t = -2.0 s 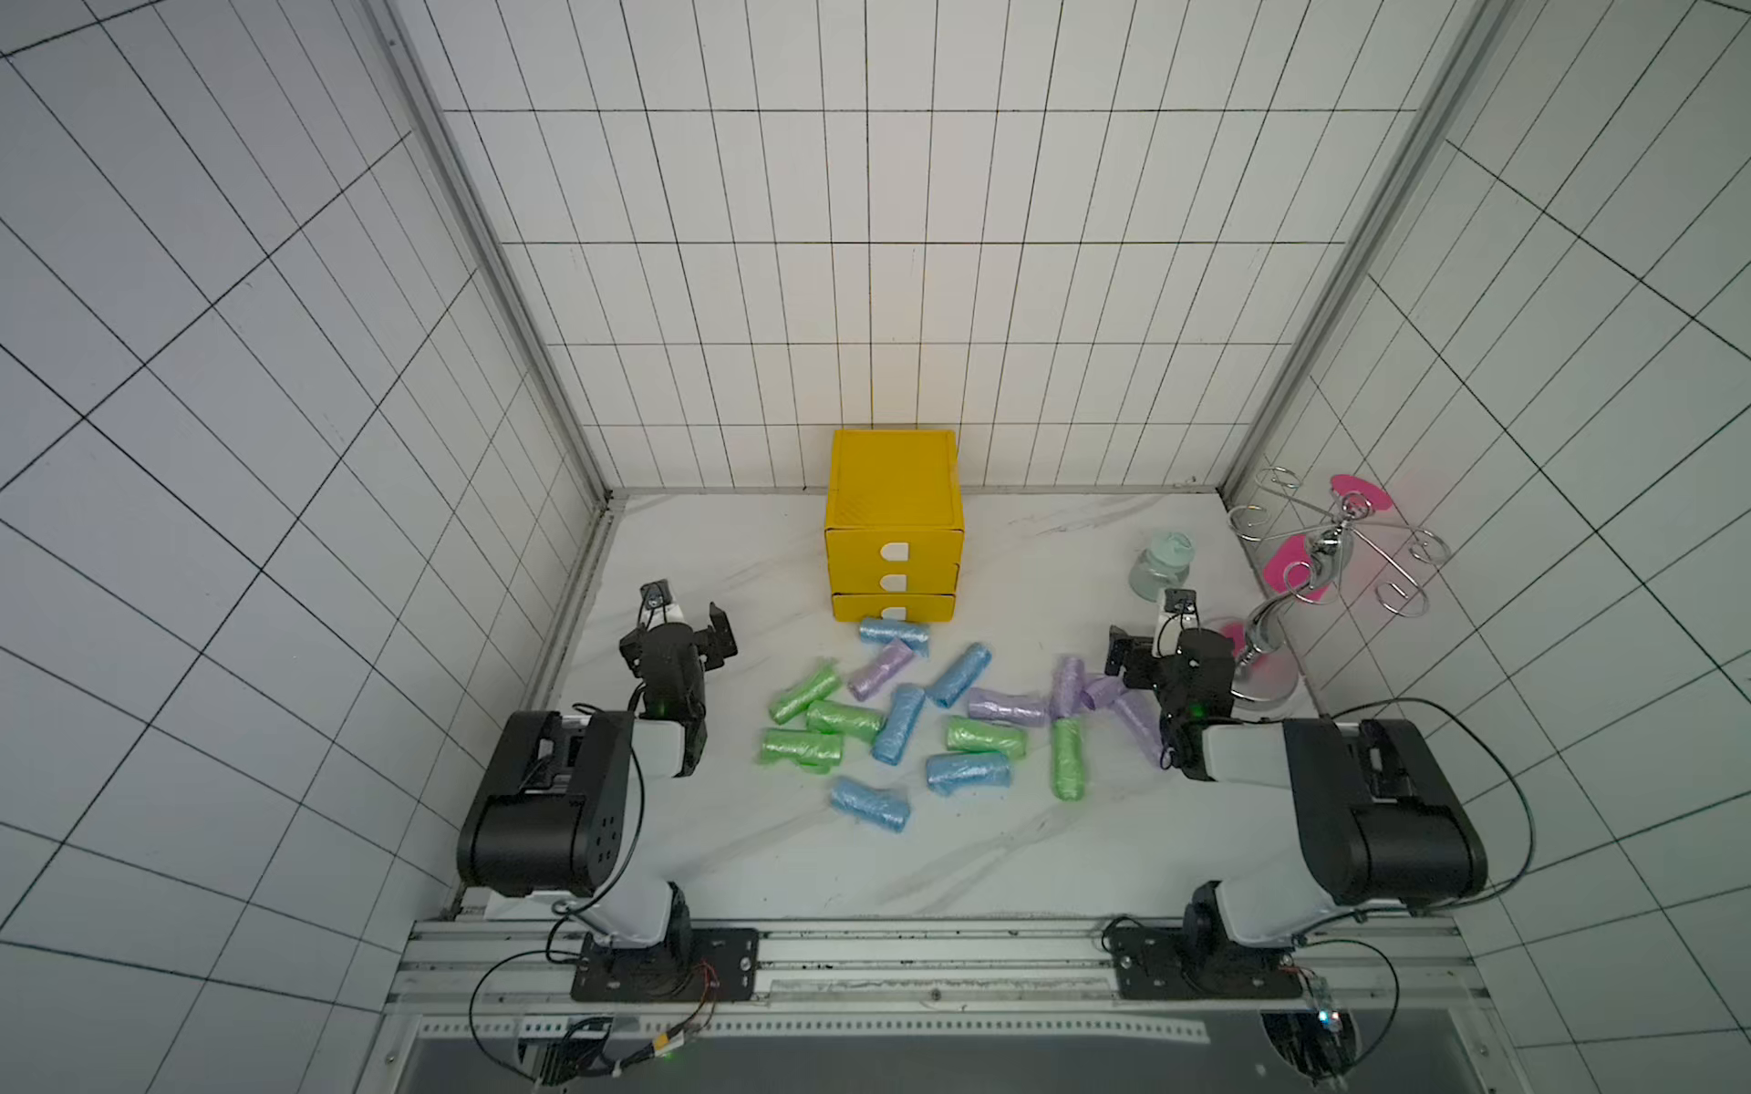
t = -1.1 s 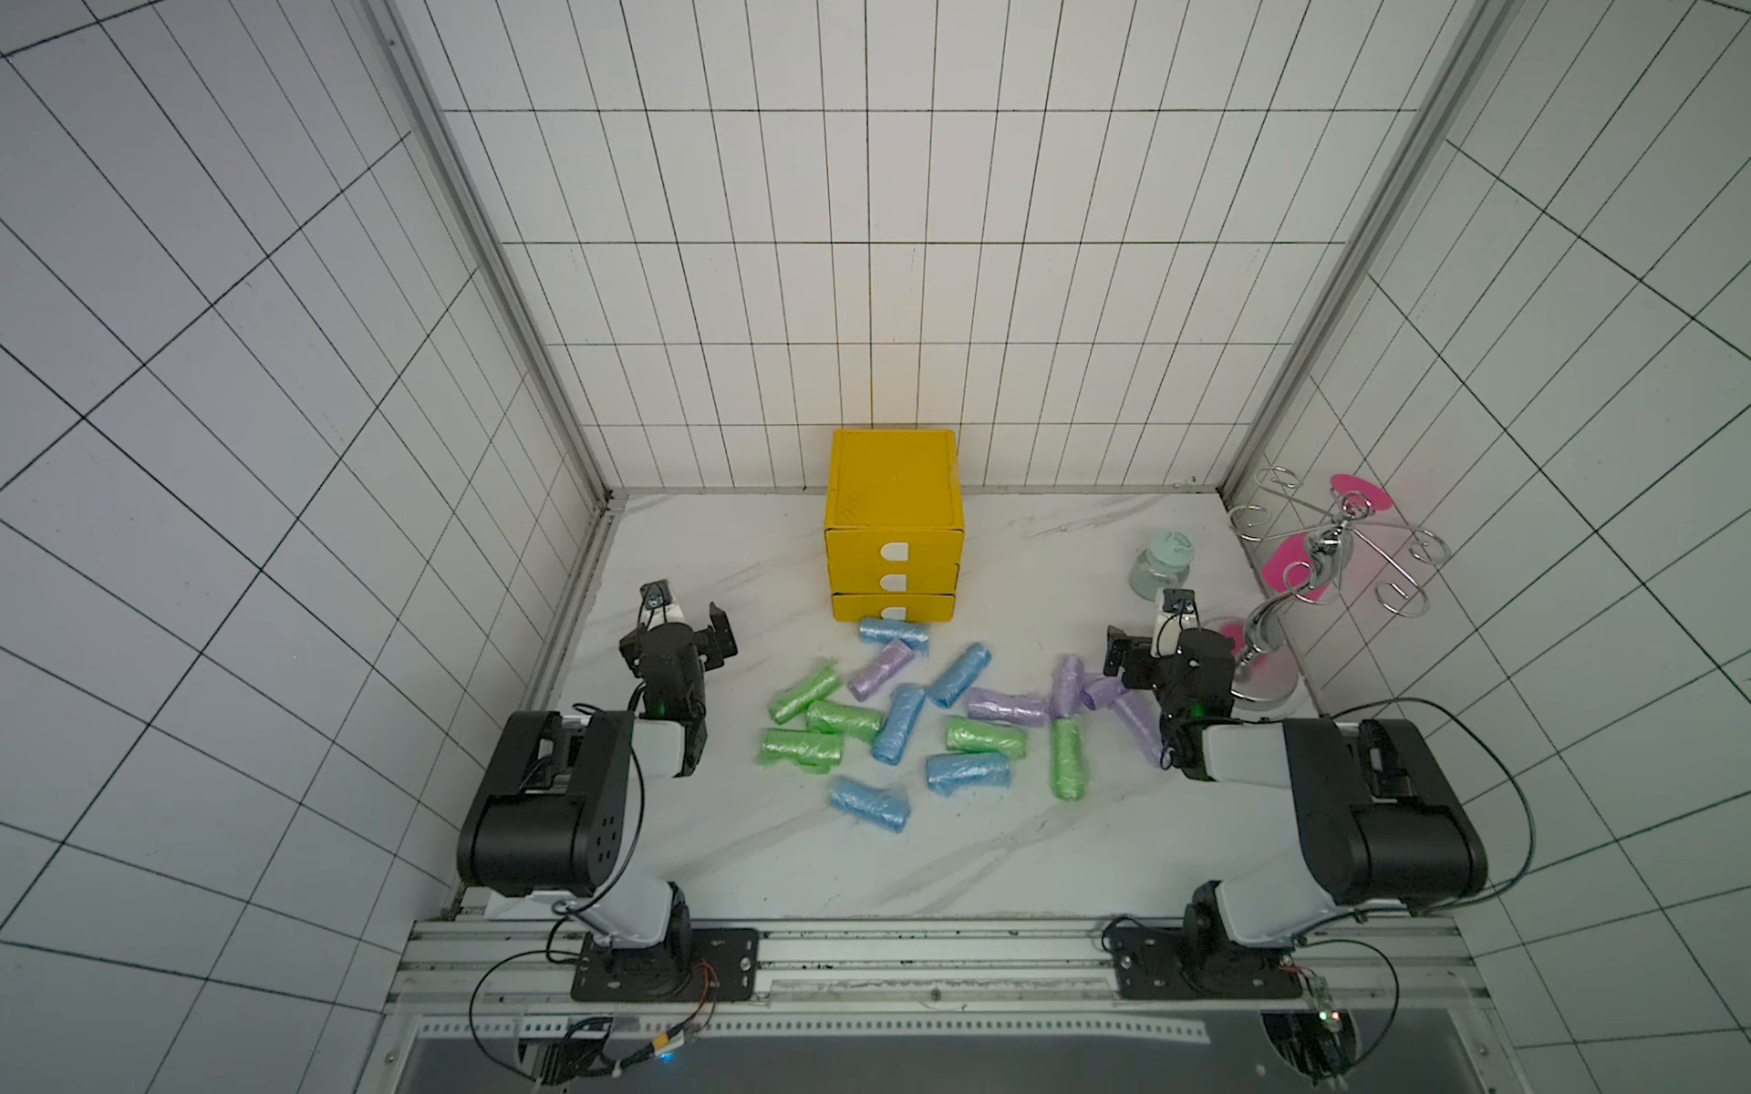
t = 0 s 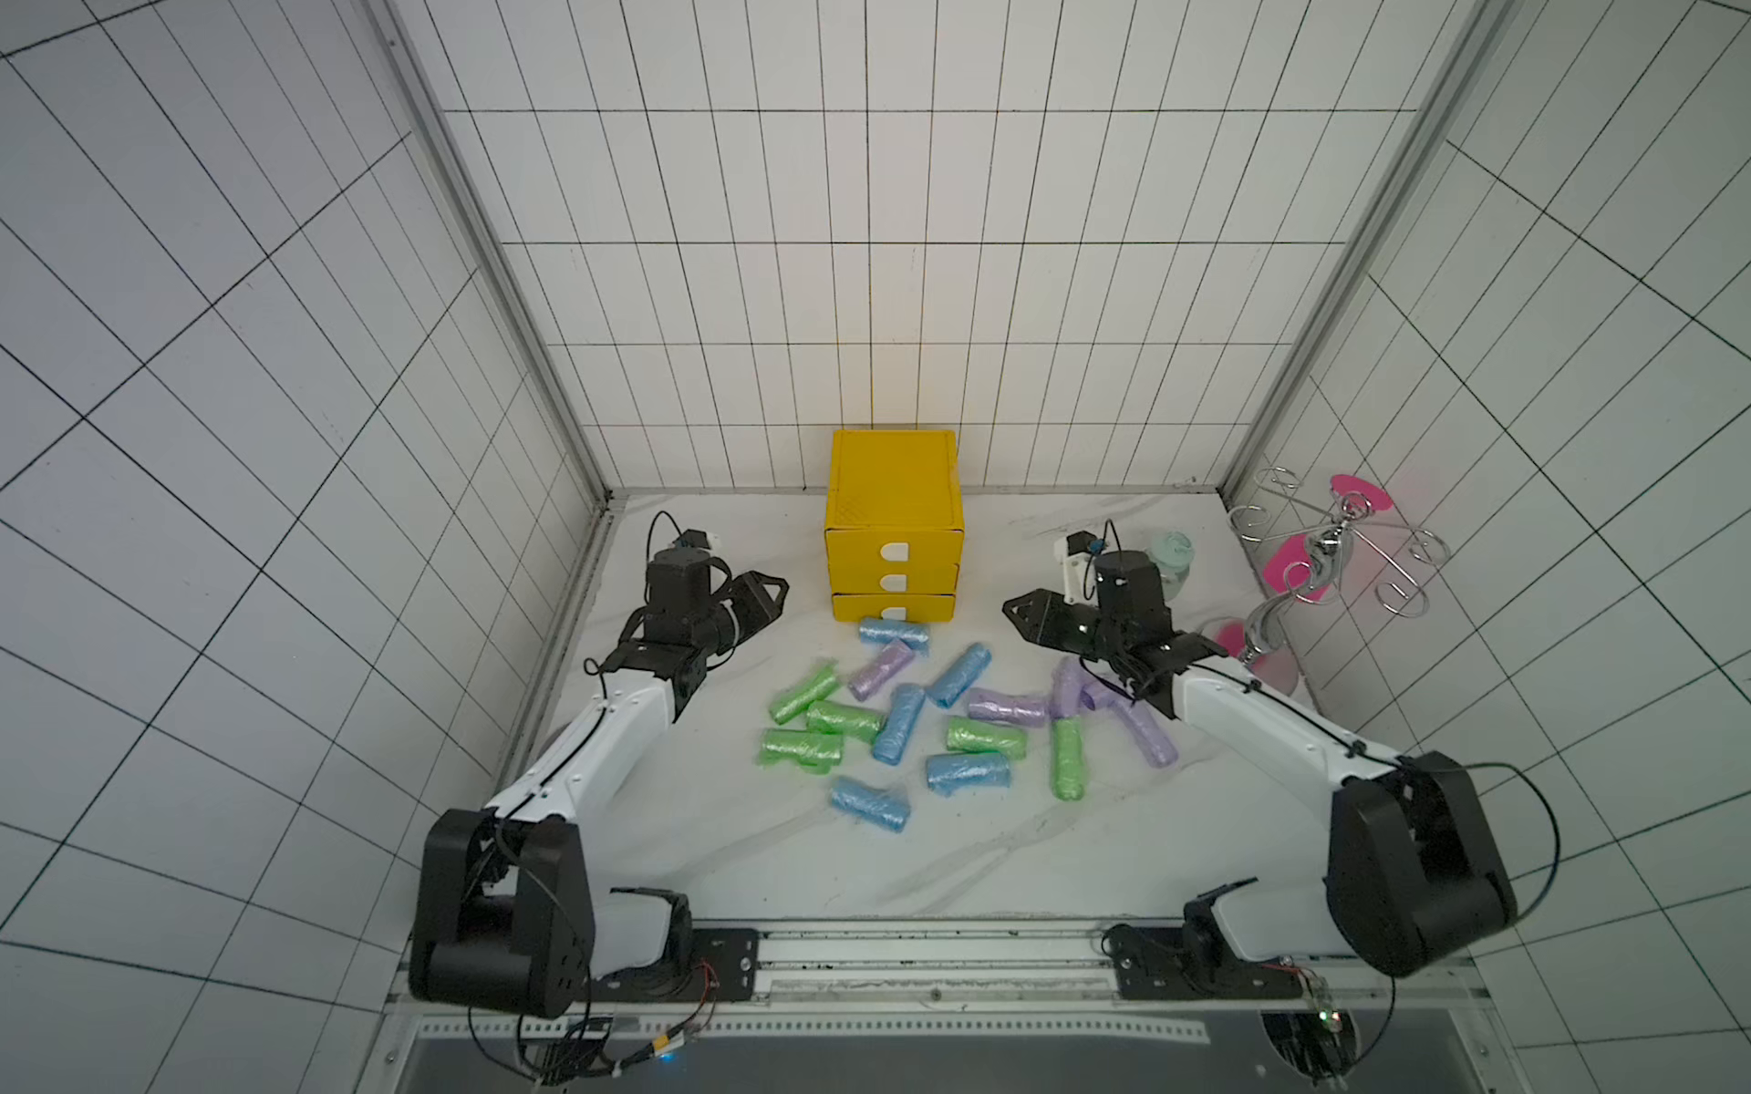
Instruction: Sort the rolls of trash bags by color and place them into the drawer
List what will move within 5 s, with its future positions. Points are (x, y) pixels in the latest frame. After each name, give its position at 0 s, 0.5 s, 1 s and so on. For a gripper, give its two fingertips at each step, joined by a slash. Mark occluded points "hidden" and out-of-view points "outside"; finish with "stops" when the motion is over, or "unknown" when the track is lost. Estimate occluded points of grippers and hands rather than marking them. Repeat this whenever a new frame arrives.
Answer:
yellow drawer cabinet: (895, 522) (895, 522) (854, 522) (838, 526) stops
yellow drawer with white tab: (895, 511) (895, 511) (856, 509) (841, 511) stops
robot's left gripper: (766, 598)/(784, 584) (767, 623)/(786, 609) (774, 646)/(792, 633) (806, 658)/(825, 646) (813, 644)/(831, 630) (746, 599)/(773, 581) (734, 547)/(761, 528) (744, 543)/(771, 524) (748, 546)/(773, 527) (761, 545)/(784, 527) (763, 545)/(784, 528)
robot's right gripper: (1008, 605)/(1021, 609) (960, 516)/(965, 519) (906, 513)/(912, 517) (916, 513)/(926, 520) (976, 557)/(992, 569) (890, 594)/(902, 610) (857, 573)/(866, 595) (846, 551)/(854, 575) (845, 547)/(852, 571) stops

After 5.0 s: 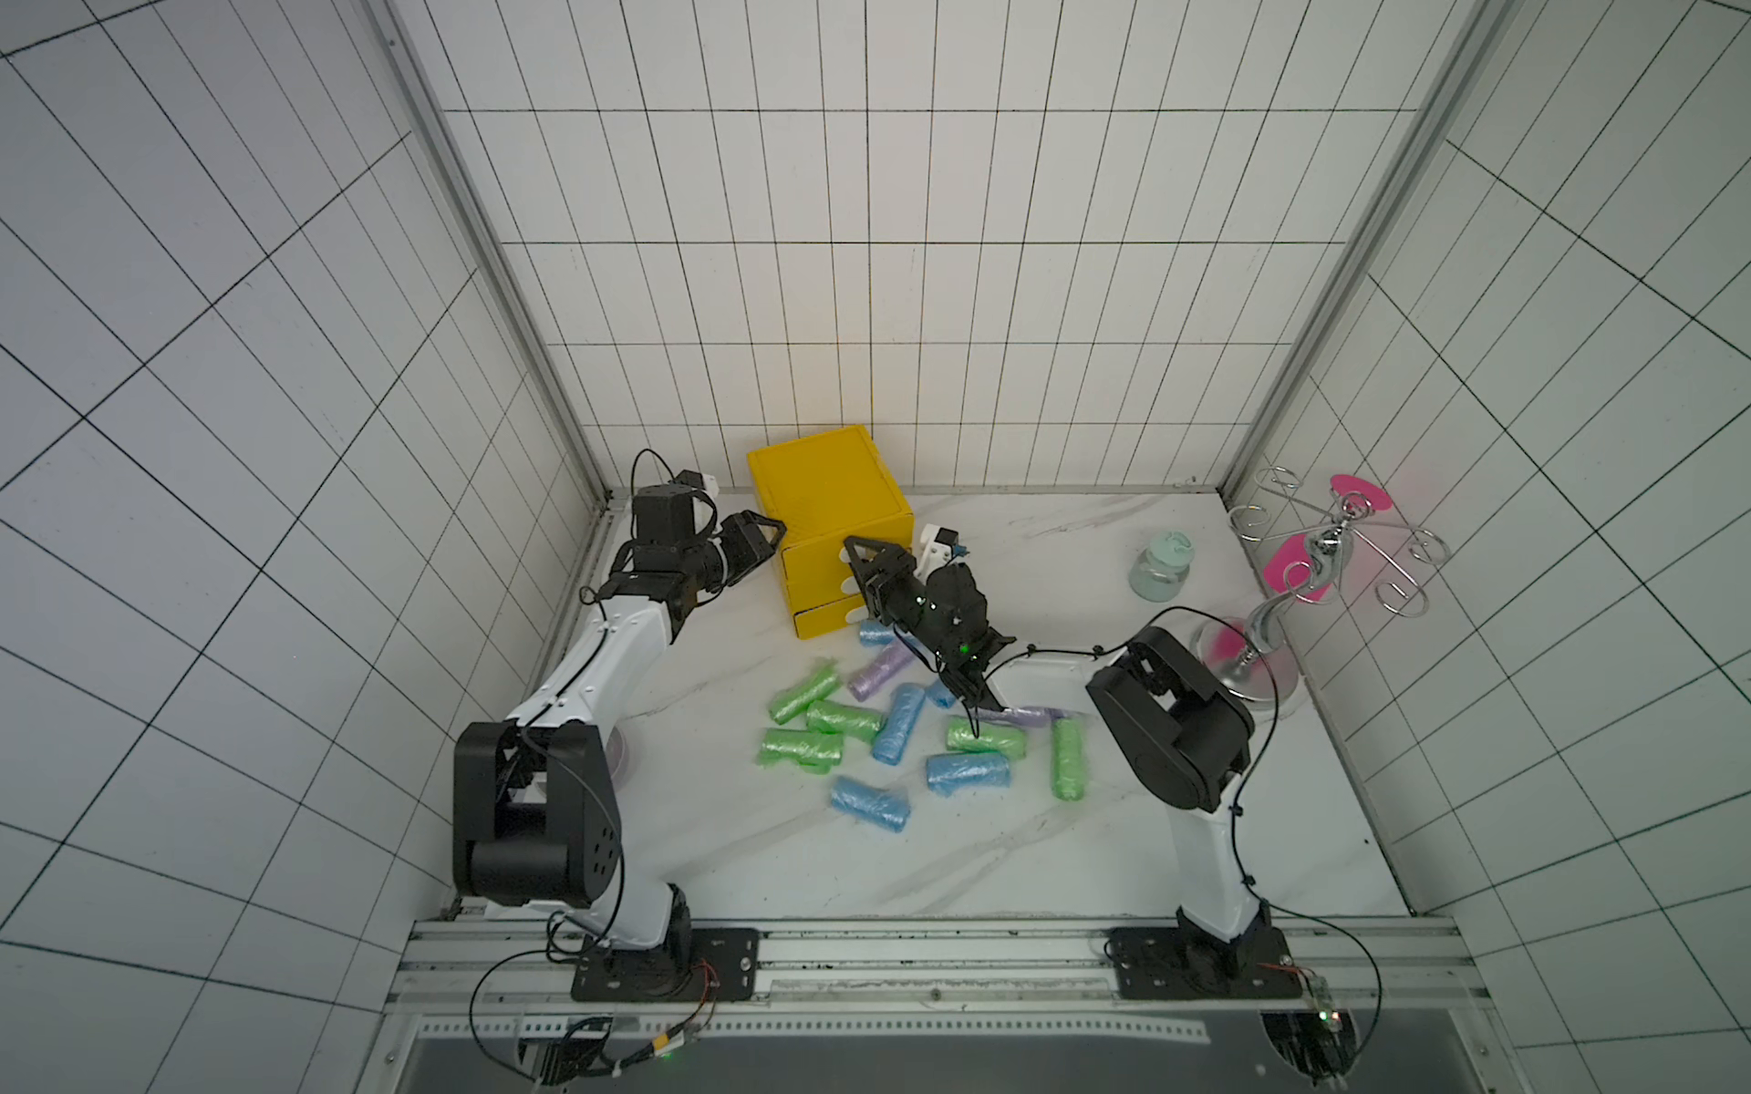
yellow drawer with white tab: (835, 511) (835, 511) (840, 528) (844, 541) (845, 544) (845, 544) (845, 544) (845, 547) (848, 555) (854, 574) (859, 585)
robot's left gripper: (763, 545)/(784, 528) (763, 545)/(785, 528) (765, 544)/(787, 527) (767, 543)/(788, 526) (766, 543)/(787, 526) (749, 548)/(773, 530) (766, 583)/(791, 568) (777, 589)/(800, 575) (790, 595)/(813, 581) (795, 611)/(818, 596) (795, 625)/(817, 609)
robot's right gripper: (851, 537)/(855, 557) (851, 540)/(854, 554) (854, 559)/(856, 572) (874, 615)/(875, 622) (887, 597)/(895, 618) (928, 537)/(951, 550) (919, 531)/(939, 538) (911, 532)/(925, 537) (923, 539)/(925, 539) (930, 564)/(931, 564) (932, 580)/(933, 581)

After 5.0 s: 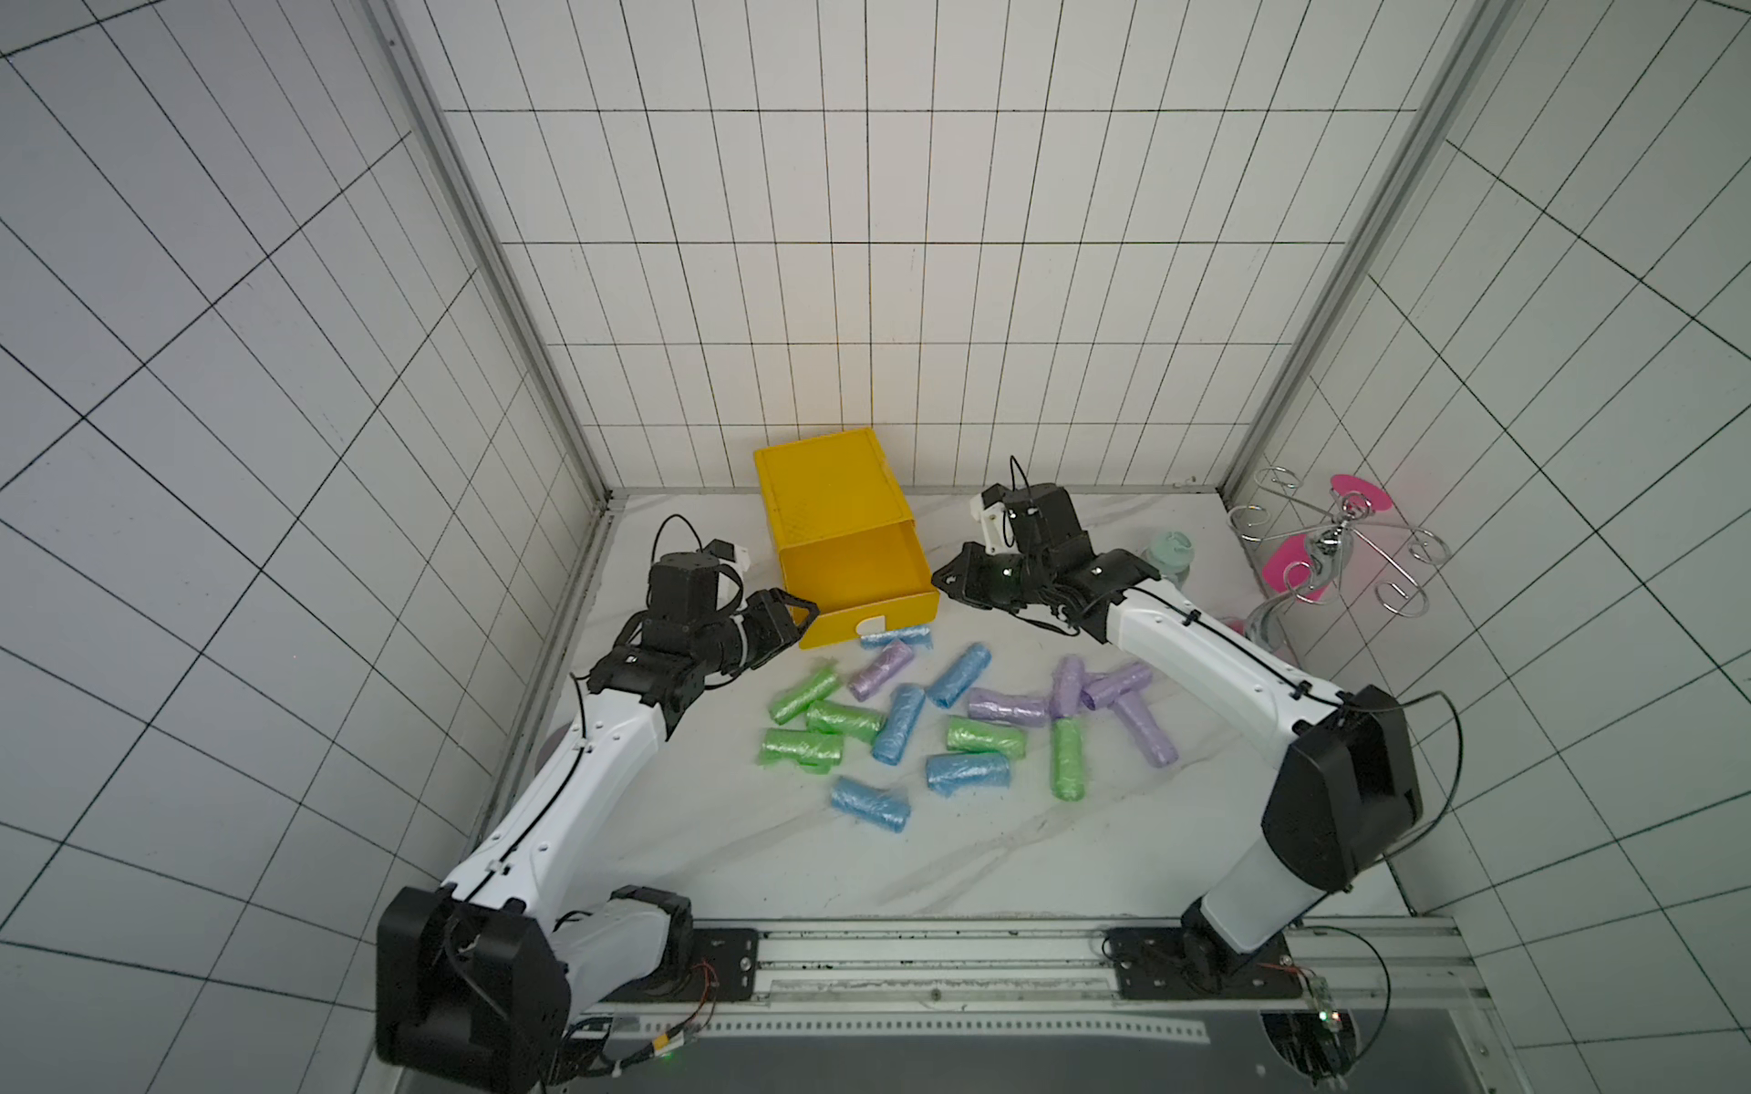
green trash bag roll: (1067, 760) (1067, 760) (1067, 760) (1067, 760) (1067, 760) (1051, 702) (1034, 643) (873, 571) (829, 569) stops
robot's left gripper: (795, 625)/(817, 609) (773, 607)/(802, 589) (736, 628)/(769, 614) (746, 674)/(778, 660) (755, 691)/(785, 676) (756, 686)/(786, 672) (741, 635)/(766, 616) (731, 592)/(750, 569) (733, 598)/(751, 575) (735, 609)/(752, 585) (736, 621)/(754, 598)
robot's right gripper: (932, 580)/(933, 581) (944, 566)/(968, 574) (1021, 631)/(1056, 640) (1059, 731)/(1094, 739) (1054, 756)/(1084, 762) (1063, 751)/(1077, 754) (1027, 642)/(1039, 643) (860, 567)/(871, 567) (820, 571)/(830, 571) stops

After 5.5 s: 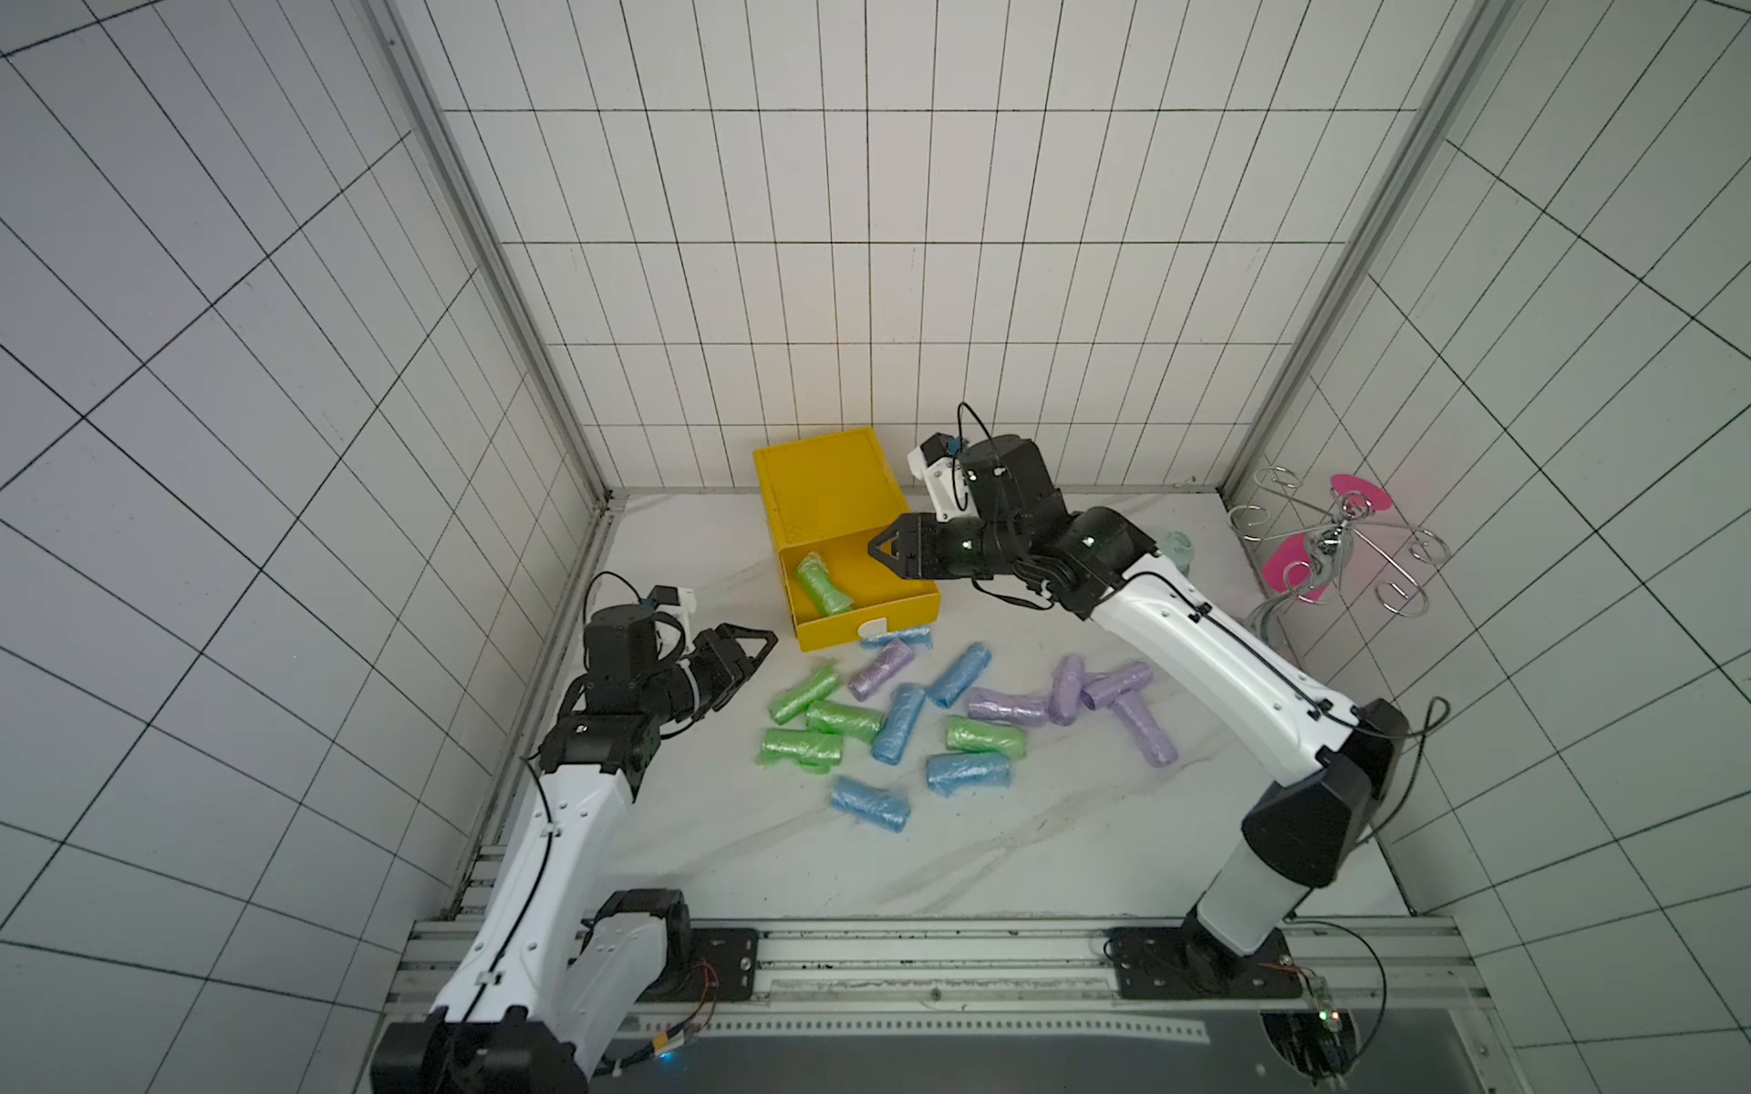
green trash bag roll: (985, 736) (985, 736) (985, 736) (984, 736) (974, 732) (968, 724) (968, 717) (993, 751) (1001, 775) (989, 756) (969, 711)
robot's left gripper: (755, 659)/(774, 637) (771, 708)/(788, 688) (778, 724)/(795, 702) (779, 724)/(796, 702) (780, 725)/(797, 704) (779, 711)/(800, 691) (862, 689)/(896, 696) (941, 714)/(995, 775) (990, 759)/(1026, 831) (988, 771)/(1006, 809) (969, 739)/(982, 758)
robot's right gripper: (872, 547)/(895, 547) (965, 640)/(988, 643) (1001, 731)/(1032, 736) (1000, 737)/(1024, 742) (995, 733)/(1000, 735) (994, 726)/(997, 727) (1000, 710)/(1003, 710) (1022, 749)/(1025, 749) (1027, 762)/(1028, 762) (1023, 759)/(1025, 759) (1049, 689)/(1085, 697)

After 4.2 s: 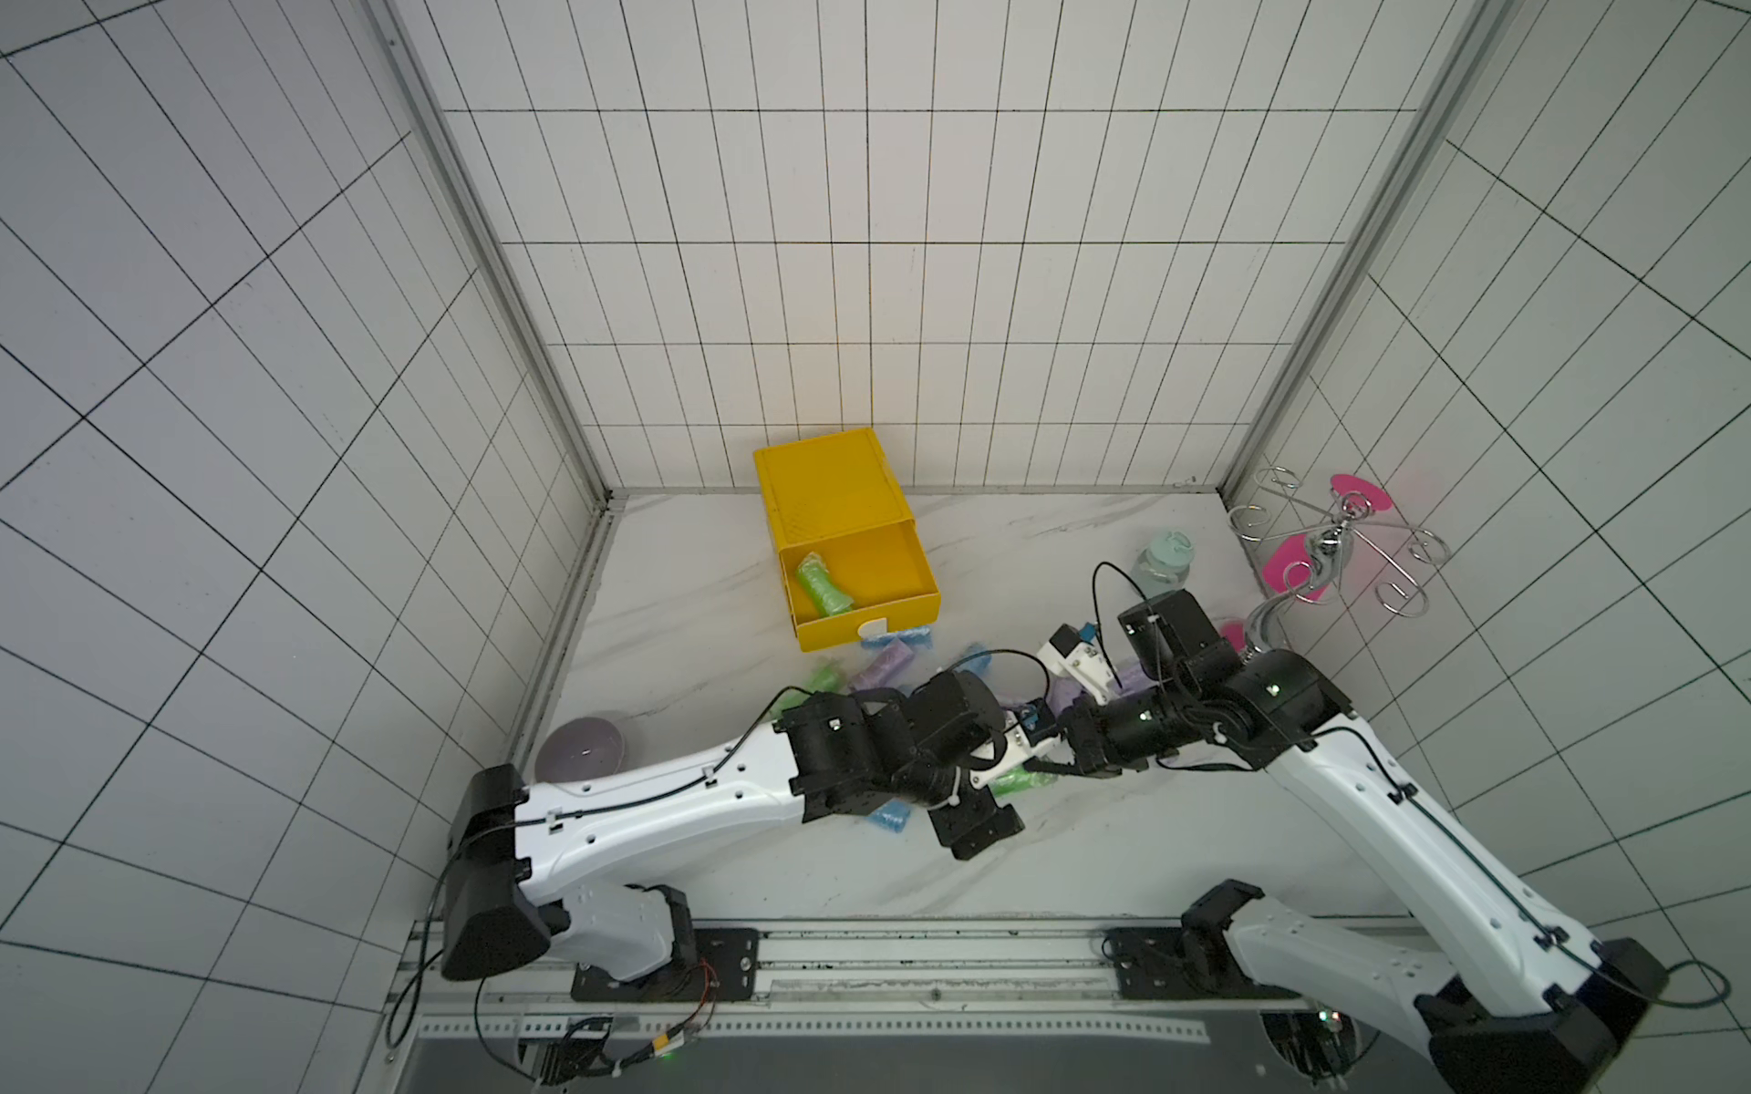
green trash bag roll: (1001, 782) (981, 738) (959, 690) (933, 632) (908, 573) stops
robot's left gripper: (987, 765)/(1018, 830) (989, 775)/(1000, 799) (927, 663)/(949, 677) (863, 562)/(882, 555) (894, 555)/(910, 542) (893, 560)/(921, 536) (871, 536)/(903, 515) (776, 641)/(808, 621) (779, 747)/(797, 712) (793, 764)/(804, 721) (797, 766)/(807, 724)
robot's right gripper: (1026, 763)/(1029, 764) (1015, 752)/(1034, 755) (1069, 659)/(1098, 666) (1002, 622)/(1024, 626) (991, 613)/(1013, 616) (1004, 611)/(1025, 615) (1003, 610)/(1022, 614) (986, 653)/(1007, 656) (985, 680)/(1008, 683) stops

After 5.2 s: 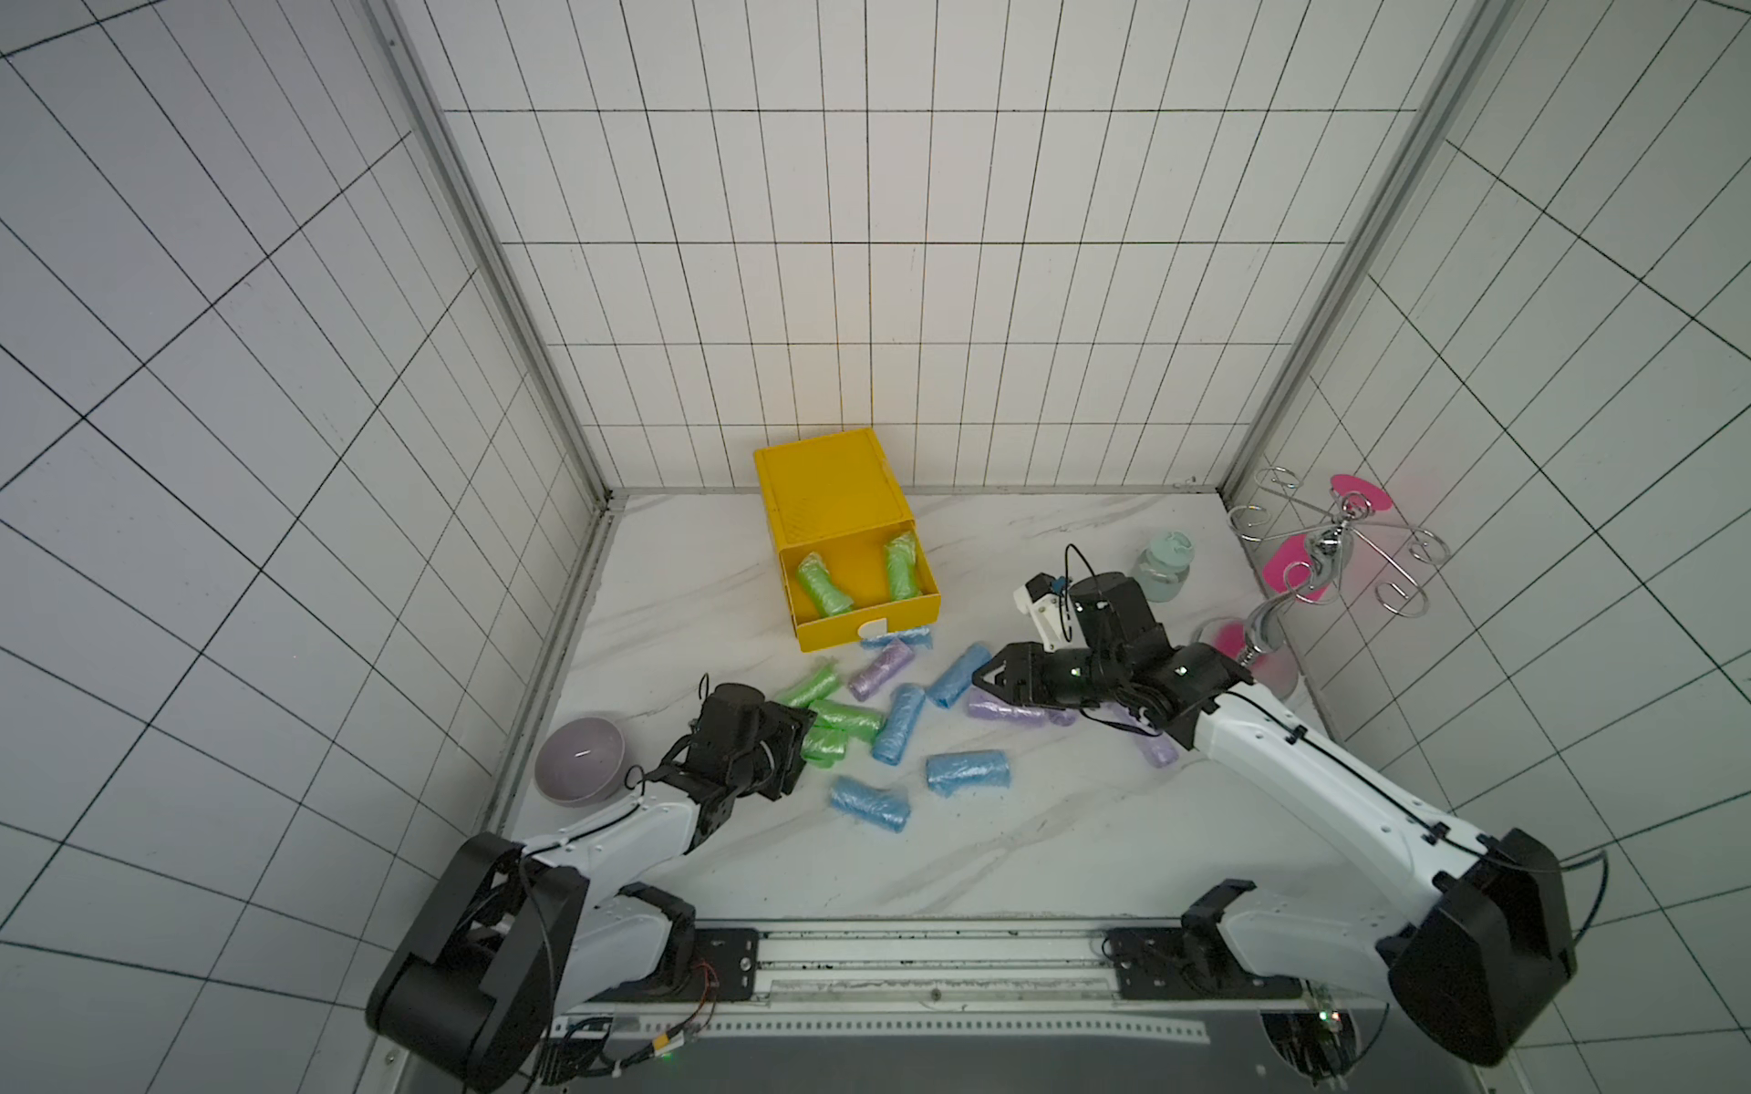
green trash bag roll: (807, 747) (807, 733) (805, 739) (804, 732) (789, 715) (774, 698) (808, 632) (862, 566) stops
robot's left gripper: (803, 754)/(813, 715) (797, 742)/(802, 721) (795, 759)/(808, 714) (802, 742)/(809, 715) (804, 735)/(806, 724) (758, 704)/(762, 695) (761, 619)/(768, 613) (854, 566)/(861, 562) (872, 561)/(880, 558) (865, 565)/(900, 558) (792, 564)/(828, 553)
robot's right gripper: (972, 680)/(994, 683) (972, 681)/(993, 684) (972, 681)/(993, 684) (972, 682)/(993, 685) (974, 687)/(995, 690) (975, 685)/(996, 688) (978, 623)/(1004, 631) (973, 583)/(985, 592) (974, 592)/(985, 601) stops

